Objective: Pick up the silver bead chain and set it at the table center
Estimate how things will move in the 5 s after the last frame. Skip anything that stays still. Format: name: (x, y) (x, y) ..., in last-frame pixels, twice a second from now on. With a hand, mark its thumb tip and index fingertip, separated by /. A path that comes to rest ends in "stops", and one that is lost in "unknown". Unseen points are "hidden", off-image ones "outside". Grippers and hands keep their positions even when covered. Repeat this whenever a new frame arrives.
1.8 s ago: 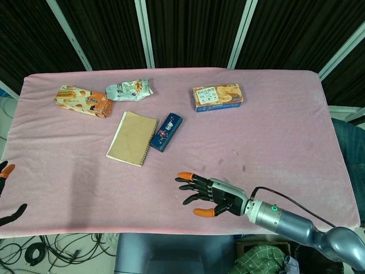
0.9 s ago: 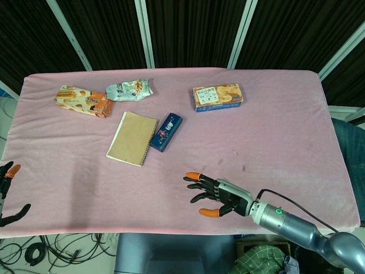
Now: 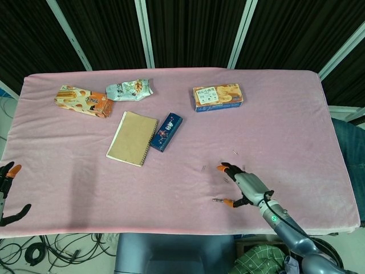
right robot hand: (224, 200)/(217, 167) (213, 204)/(210, 184) (209, 204)/(208, 192) (211, 204)/(211, 196) (214, 203)/(214, 199) stops

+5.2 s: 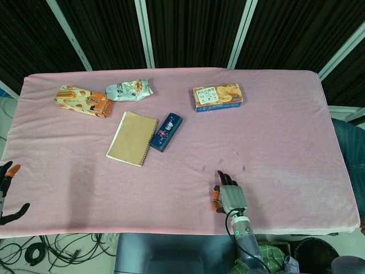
silver bead chain: (223, 201) (221, 203) (216, 199) (204, 182) (200, 168) (193, 159) (194, 159) (196, 162) (198, 162) (201, 158) (213, 150)
metal paper clip: (204, 168) (204, 168) (204, 168) hidden (204, 168) (204, 168) (204, 168) (203, 169) (203, 168) (205, 165) (216, 158)
left robot hand: (29, 204)/(19, 166) (29, 204)/(19, 166) (29, 204)/(19, 166) (26, 204)/(17, 165) (25, 202)/(14, 165) (24, 200)/(12, 163) (23, 200)/(12, 163) (24, 200)/(13, 163) stops
right robot hand: (213, 201)/(214, 199) (211, 202)/(213, 200) (206, 197)/(208, 195) (196, 178)/(198, 175) (193, 164)/(196, 161) (187, 155)/(189, 152) (188, 155)/(190, 152) (190, 157)/(192, 155) (192, 157)/(194, 155) (196, 153)/(198, 151) (208, 146)/(210, 144)

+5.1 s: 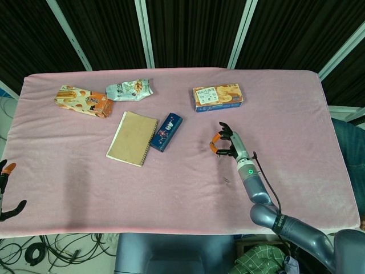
silver bead chain: (215, 149) (213, 152) (213, 154) (214, 155) (217, 146) (231, 140) (229, 146) (229, 150) (230, 156) (238, 163) (241, 161)
metal paper clip: (218, 156) (216, 159) (216, 161) (217, 162) (220, 152) (233, 148) (231, 153) (231, 156) (233, 162) (240, 170) (244, 168)
metal paper clip: (221, 162) (221, 162) (219, 162) (218, 162) (221, 153) (234, 148) (232, 153) (232, 156) (233, 162) (241, 170) (244, 168)
metal paper clip: hidden hidden hidden hidden hidden (236, 152) (234, 152) (234, 156) (236, 162) (242, 169) (245, 167)
left robot hand: (26, 201)/(15, 164) (26, 201)/(17, 164) (26, 201)/(17, 164) (27, 201)/(17, 164) (27, 201)/(18, 164) (27, 201)/(18, 164) (27, 201)/(17, 165) (26, 203)/(16, 165) (28, 204)/(19, 167) (32, 206)/(25, 169) (34, 207)/(27, 170)
right robot hand: (210, 144)/(213, 142) (209, 147)/(212, 145) (209, 149)/(212, 147) (210, 150)/(213, 148) (214, 141)/(216, 139) (228, 135)/(230, 133) (225, 140)/(228, 138) (226, 145)/(228, 142) (227, 150)/(229, 148) (234, 158)/(236, 156) (238, 156)/(240, 153)

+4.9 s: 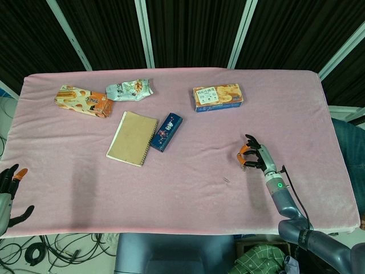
silver bead chain: (241, 161) (241, 162) (231, 169) (219, 179) (215, 179) (219, 176) (223, 174) (222, 172) (223, 172) (225, 172) (226, 172)
metal paper clip: (244, 168) (244, 168) (234, 175) (222, 185) (218, 184) (223, 182) (225, 180) (225, 178) (226, 178) (229, 179) (229, 178)
metal paper clip: (244, 168) (244, 168) (234, 175) (223, 185) (219, 184) (223, 182) (226, 180) (226, 178) (226, 178) (229, 179) (229, 178)
metal paper clip: (245, 167) (245, 168) (236, 175) (225, 185) (220, 184) (225, 182) (228, 180) (227, 178) (228, 178) stops
metal paper clip: (244, 168) (244, 169) (234, 176) (223, 185) (219, 184) (223, 182) (226, 181) (226, 179) (226, 178) (229, 179) (229, 179)
right robot hand: (238, 155)/(240, 153) (238, 156)/(240, 154) (228, 164)/(231, 161) (215, 174)/(218, 171) (211, 174)/(213, 172) (215, 171)/(218, 168) (219, 168)/(221, 166) (219, 166)/(221, 164) (219, 166)/(221, 164) (221, 167)/(223, 164) (222, 167)/(224, 164)

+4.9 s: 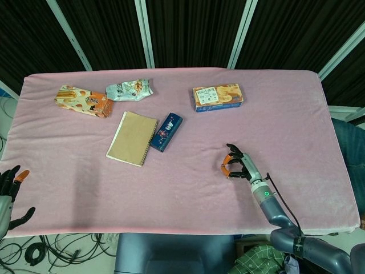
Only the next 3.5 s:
silver bead chain: (226, 172) (224, 174) (218, 175) (202, 175) (201, 177) stops
metal paper clip: (229, 178) (227, 179) (226, 180) hidden hidden hidden hidden (210, 175)
metal paper clip: (230, 178) (228, 179) (227, 180) hidden hidden hidden hidden (210, 175)
metal paper clip: (231, 178) (229, 179) (228, 180) hidden hidden hidden hidden (210, 173)
metal paper clip: (230, 179) (228, 180) (227, 180) hidden hidden hidden hidden (210, 174)
metal paper clip: (230, 179) (228, 180) (228, 180) hidden hidden hidden hidden (211, 171)
left robot hand: (34, 208)/(29, 171) (34, 208)/(29, 171) (33, 208)/(27, 171) (31, 209)/(24, 171) (30, 208)/(22, 171) (30, 208)/(23, 171) (29, 208)/(21, 170) (29, 209)/(20, 170)
right robot hand: (222, 166)/(224, 163) (220, 168)/(222, 166) (212, 170)/(214, 167) (194, 174)/(196, 171) (191, 178)/(192, 175) (193, 182)/(185, 155) (209, 172)/(202, 142) (256, 166)/(254, 128)

